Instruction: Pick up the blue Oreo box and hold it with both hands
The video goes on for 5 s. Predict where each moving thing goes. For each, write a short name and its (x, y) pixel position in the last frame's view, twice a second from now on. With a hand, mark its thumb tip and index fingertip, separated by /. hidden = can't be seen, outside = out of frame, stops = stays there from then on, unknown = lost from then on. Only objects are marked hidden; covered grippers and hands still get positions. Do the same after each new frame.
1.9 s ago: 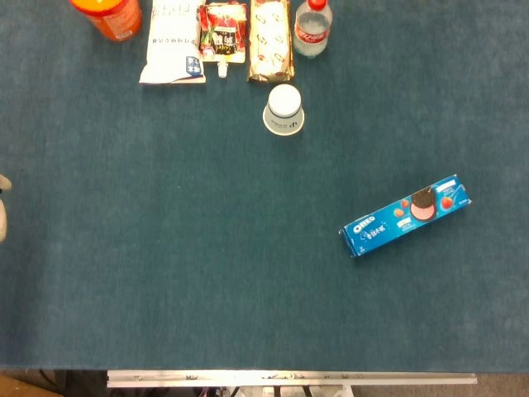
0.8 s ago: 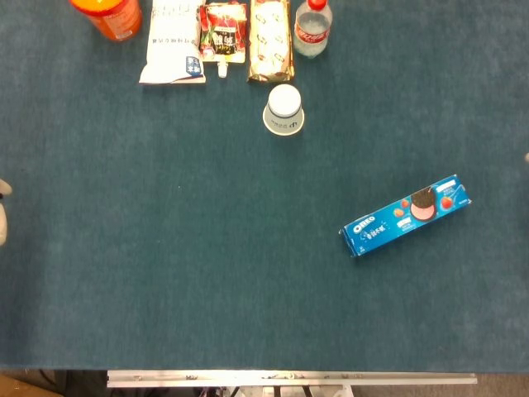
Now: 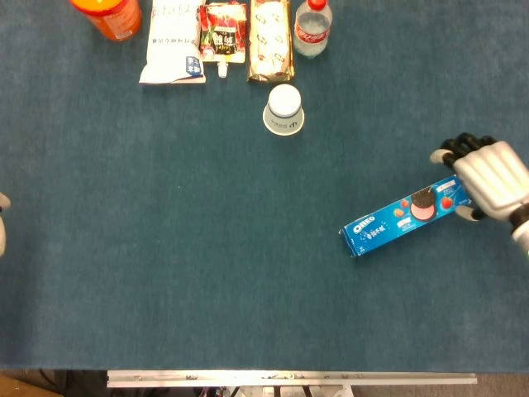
blue Oreo box: (405, 216) (405, 216) (405, 216) (405, 216) (406, 217) (404, 217) (399, 214) (386, 201) (367, 182) (336, 180) (305, 174)
left robot hand: (0, 218)/(9, 204) (0, 222)/(8, 207) (2, 222)/(12, 209) (2, 223)/(13, 211) (3, 225)/(15, 213) (5, 227)/(17, 214) (7, 226)/(20, 214) (39, 227)/(45, 199) (106, 237)/(98, 153) (163, 211)/(155, 121) (188, 215)/(186, 123)
right robot hand: (456, 209)/(431, 159) (451, 216)/(424, 168) (447, 222)/(419, 175) (443, 222)/(421, 182) (448, 221)/(428, 183) (446, 221)/(431, 186) (440, 220)/(429, 184) (428, 206)/(418, 170) (409, 188)/(399, 150) (378, 183)/(366, 146) (346, 175)/(334, 140)

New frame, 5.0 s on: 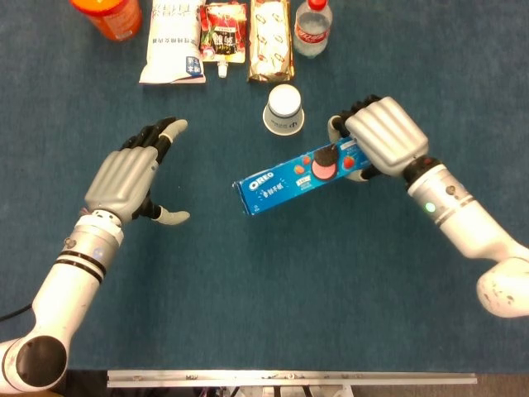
blue Oreo box: (305, 174) (286, 164) (264, 162) (246, 160) (237, 157) (234, 157) (233, 158) (232, 157) (229, 154) (223, 148) (214, 142)
left robot hand: (188, 215)/(186, 123) (200, 206)/(195, 116) (200, 201)/(193, 109) (199, 198)/(191, 105) (199, 200)/(191, 107) (198, 195)/(189, 107) (194, 189)/(186, 118) (193, 182)/(184, 137) (190, 176)/(180, 137) (186, 171)/(172, 133) (183, 167)/(164, 131)
right robot hand: (346, 175)/(334, 140) (326, 169)/(317, 133) (306, 168)/(297, 129) (288, 167)/(280, 127) (280, 165)/(271, 127) (276, 166)/(270, 128) (274, 170)/(268, 132) (271, 172)/(268, 134) (269, 173)/(266, 134) (274, 174)/(260, 119) (278, 175)/(253, 98)

